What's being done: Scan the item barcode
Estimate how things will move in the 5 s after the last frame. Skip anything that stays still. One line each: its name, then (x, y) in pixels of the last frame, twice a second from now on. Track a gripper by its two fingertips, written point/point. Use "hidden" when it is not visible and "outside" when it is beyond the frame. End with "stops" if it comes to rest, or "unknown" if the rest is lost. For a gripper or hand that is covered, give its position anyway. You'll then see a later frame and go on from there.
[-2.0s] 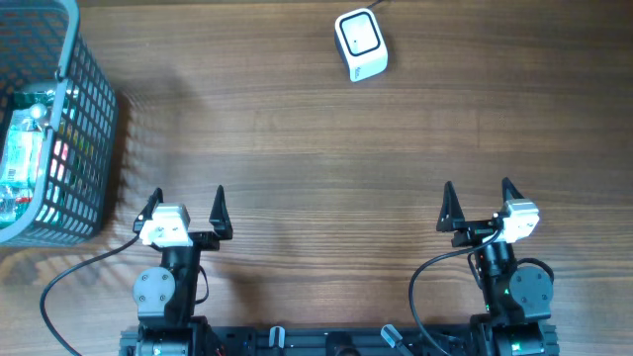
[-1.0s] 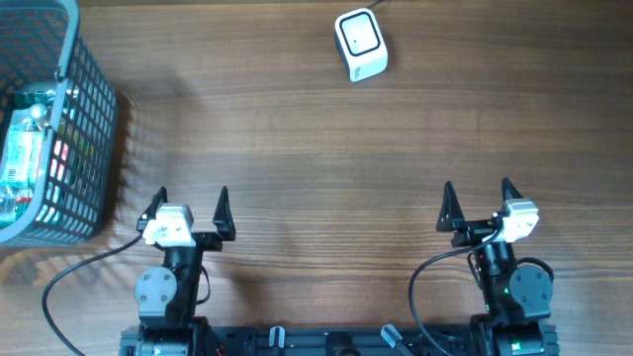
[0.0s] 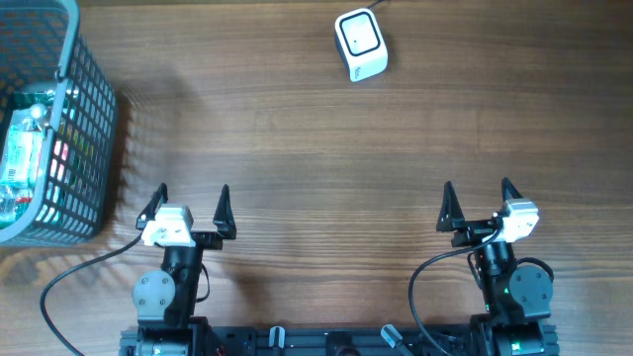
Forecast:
yellow bottle with silver cap: (53, 120) (53, 120) hidden hidden hidden (53, 120) (53, 120) (33, 90) (121, 86) (300, 100) (401, 147)
robot's left gripper: (170, 189)/(221, 189) (144, 199)/(200, 194) (112, 79)/(173, 63) outside (19, 133)/(53, 114) (46, 134)/(70, 121) (61, 130)/(76, 123) outside (97, 57)/(123, 53) (296, 55)/(312, 58) (400, 108)/(414, 112)

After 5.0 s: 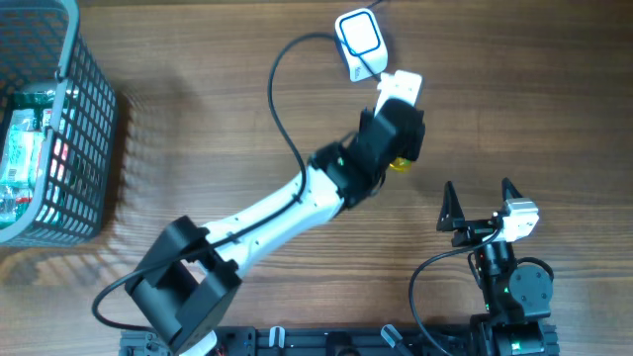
yellow bottle with silver cap: (401, 147) (398, 169) hidden (398, 169) (398, 169) (398, 169) (398, 169) (398, 169) (399, 171) (402, 174) (411, 180)
robot's left gripper: (400, 108)/(414, 112) (399, 138)/(414, 143) (392, 149)/(436, 167) (369, 116)/(415, 137) (343, 144)/(365, 184) (357, 154)/(357, 154) (361, 157)/(361, 157) (379, 174)/(379, 174) (383, 170)/(383, 170) (383, 181)/(383, 181) (396, 194)/(397, 195)

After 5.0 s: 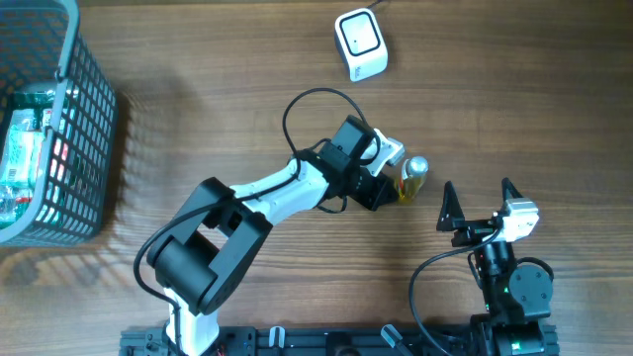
jar with green lid: (61, 182) (61, 182) hidden hidden (61, 182) (61, 182) (60, 182) (60, 173) (60, 127) (61, 81) (244, 161)
small pink tissue pack: (59, 160) (59, 160) hidden hidden (59, 160) (58, 160) (55, 159) (50, 150) (31, 110) (12, 69) (222, 131)
robot's left gripper: (396, 194)/(397, 195) (403, 190)/(404, 190) (318, 116)/(318, 116) (37, 35)/(83, 17) outside/(30, 123) (21, 183)/(65, 151) (46, 189)/(87, 162) (66, 183)/(92, 166) (9, 140)/(32, 127) (30, 94)/(58, 79) (223, 149)/(248, 146)

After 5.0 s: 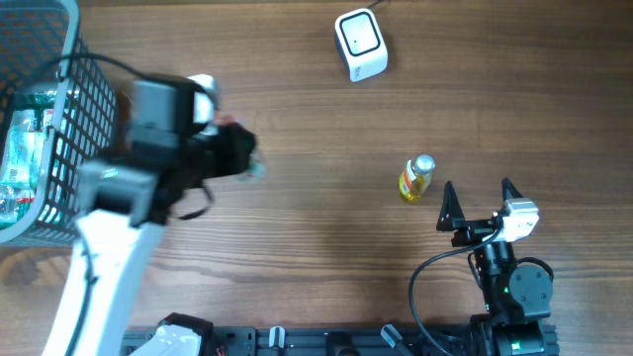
jar with green lid: (244, 161) (355, 210) (372, 214) (371, 213) (374, 213) (377, 214) stops
small pink tissue pack: (222, 131) hidden hidden hidden hidden hidden hidden (328, 214) stops
robot's left gripper: (223, 149)/(248, 146) (343, 190)/(365, 191) (349, 201)/(395, 208) (348, 196)/(396, 204) (364, 205)/(381, 208) (338, 196)/(355, 197) (320, 201)/(350, 203) (313, 198)/(360, 201) (281, 169)/(330, 163) (179, 93)/(238, 83) outside/(20, 78)

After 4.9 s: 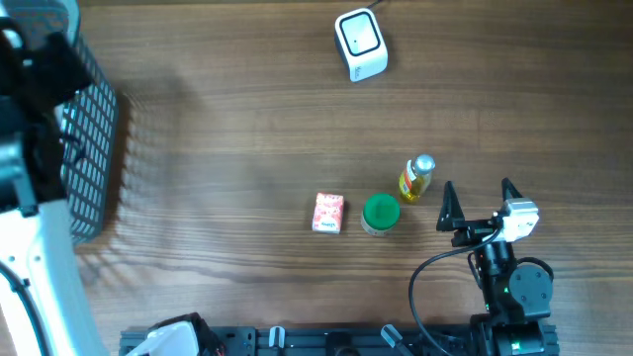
light teal packet: hidden (22, 158) (23, 160) (24, 160) (24, 158) (16, 146) (8, 134) (31, 129) (179, 150) (286, 185) hidden
red stick sachet: hidden (26, 168) (26, 168) (26, 169) (26, 170) hidden hidden hidden hidden (273, 188) (275, 192)
large green and white pouch: hidden (42, 154) (42, 154) (42, 154) (47, 155) (57, 156) (66, 156) (73, 156) stops
robot's left gripper: outside/(55, 62) outside/(15, 128) (3, 164)/(52, 155) (18, 164)/(63, 157) (41, 168)/(69, 162) (53, 164)/(74, 160) (64, 158)/(66, 157) outside (152, 101)/(155, 100) (294, 182)/(305, 182) (277, 181)/(323, 182)

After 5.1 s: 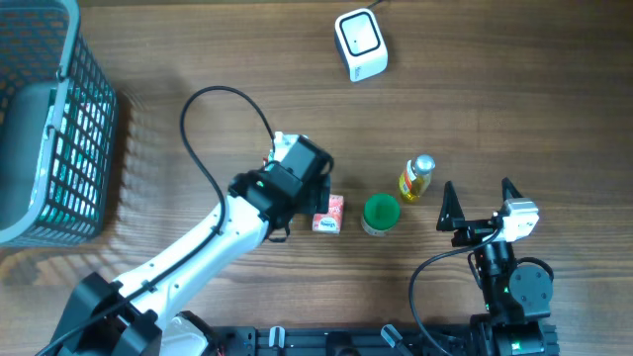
red stick sachet: (274, 191) (258, 188) stops
large green and white pouch: (73, 156) (73, 156) hidden (73, 156) (74, 155) (76, 151) (79, 137) (80, 125) (124, 134) (168, 144) (182, 152)
grey plastic basket: (47, 123) (47, 123) (47, 123) (47, 123) (49, 122) (51, 119) (58, 115) stops
robot's left gripper: (272, 183)/(318, 188) (286, 168)/(334, 177) (82, 51)/(149, 31) outside (45, 186)/(84, 165) (69, 181)/(100, 163) (106, 165)/(107, 165) (45, 133)/(45, 133) (27, 101)/(27, 101) (164, 153)/(164, 153) (173, 179)/(173, 179)

